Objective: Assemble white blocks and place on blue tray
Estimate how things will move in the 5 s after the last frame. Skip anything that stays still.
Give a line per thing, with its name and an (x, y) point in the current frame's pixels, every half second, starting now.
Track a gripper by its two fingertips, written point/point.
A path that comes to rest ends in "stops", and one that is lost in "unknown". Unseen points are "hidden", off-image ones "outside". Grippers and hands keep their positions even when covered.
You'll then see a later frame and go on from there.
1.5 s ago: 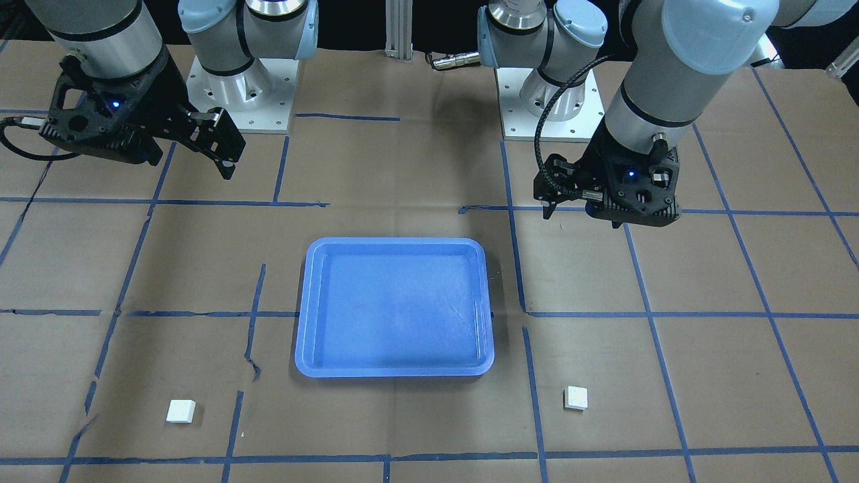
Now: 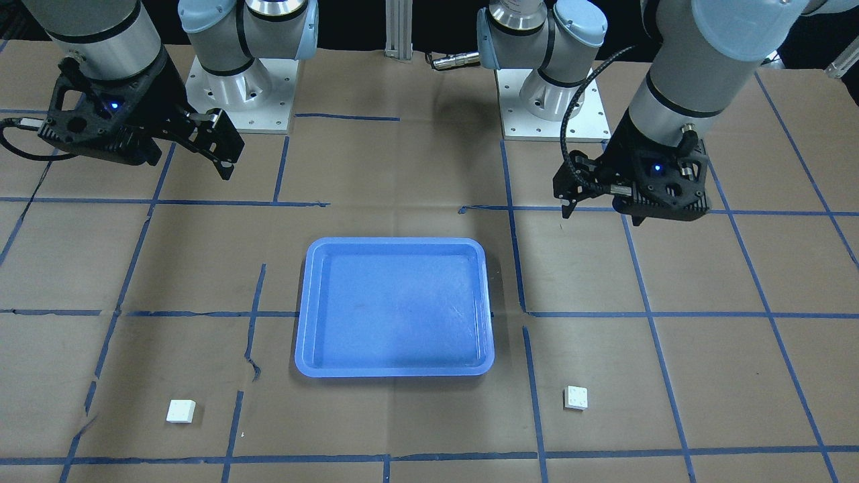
robot's left gripper: (628, 227)/(565, 221) (623, 329)/(564, 324) (605, 395)/(552, 390) (591, 409)/(541, 403) (579, 404)/(546, 400) (574, 397)/(553, 394) (563, 375)/(541, 371) (500, 332)/(483, 318) (435, 330)/(429, 309) (410, 321)/(410, 302) (415, 313)/(415, 294)
robot's right gripper: (227, 175)/(161, 162) (223, 177)/(156, 165) (212, 175)/(140, 179) (169, 182)/(93, 199) (149, 190)/(72, 217) (136, 191)/(70, 234) (140, 234)/(108, 293) (160, 299)/(148, 359) (164, 336)/(156, 395) (178, 350)/(170, 406) (175, 364)/(166, 420)

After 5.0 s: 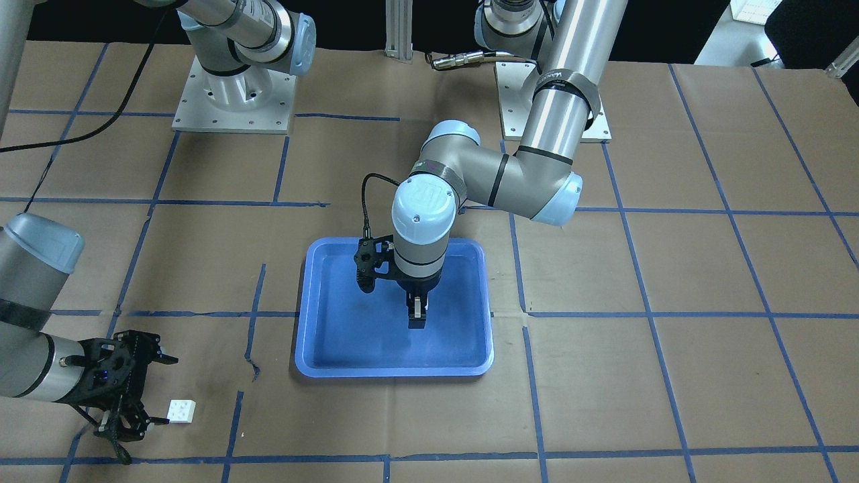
white smooth block: (181, 411) (181, 411) (181, 411) (181, 411) (181, 408) (179, 406) (166, 402) (226, 373) (300, 339) (352, 316) (378, 306)
robot's left gripper: (415, 313)/(414, 294) (415, 314)/(415, 291) (416, 326)/(414, 281) (429, 313)/(420, 262) (497, 282)/(467, 231) (585, 272)/(526, 235) (624, 214)/(556, 199) (654, 176)/(587, 173) stops
robot's right gripper: (175, 363)/(166, 419) (177, 368)/(168, 423) (187, 371)/(178, 424) (187, 376)/(178, 428) (186, 380)/(177, 428) (184, 397)/(180, 419) (170, 395)/(165, 417) (223, 356)/(220, 379) (318, 319)/(316, 338) (377, 297)/(375, 313) (392, 289)/(390, 305)

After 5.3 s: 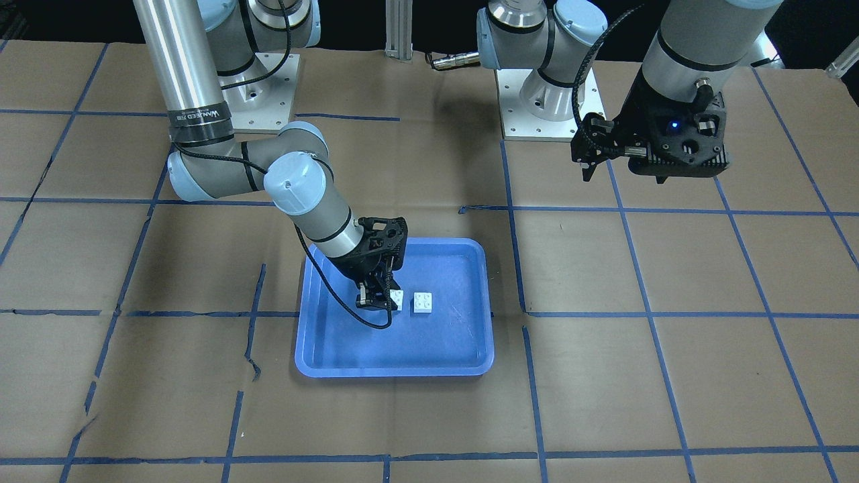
robot's right gripper: (397, 293)/(395, 308) (400, 298)/(398, 314) (401, 299)/(399, 315) (408, 295)/(405, 311) (409, 294)/(407, 310) (409, 294)/(407, 310) (409, 296)/(407, 311) (409, 295)/(406, 311) (414, 281)/(407, 317) (416, 277)/(405, 319) (394, 263)/(377, 308)

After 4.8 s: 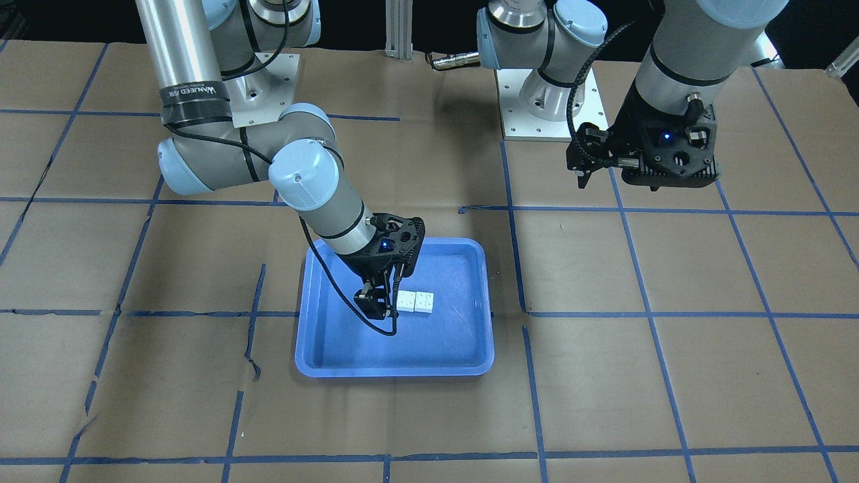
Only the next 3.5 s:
robot's right gripper: (409, 271)/(396, 315) (357, 247)/(330, 292) (282, 226)/(228, 260) (227, 181)/(154, 193) (199, 141)/(122, 139) (212, 136)/(141, 129) (231, 148)/(166, 139) (231, 149)/(165, 140)

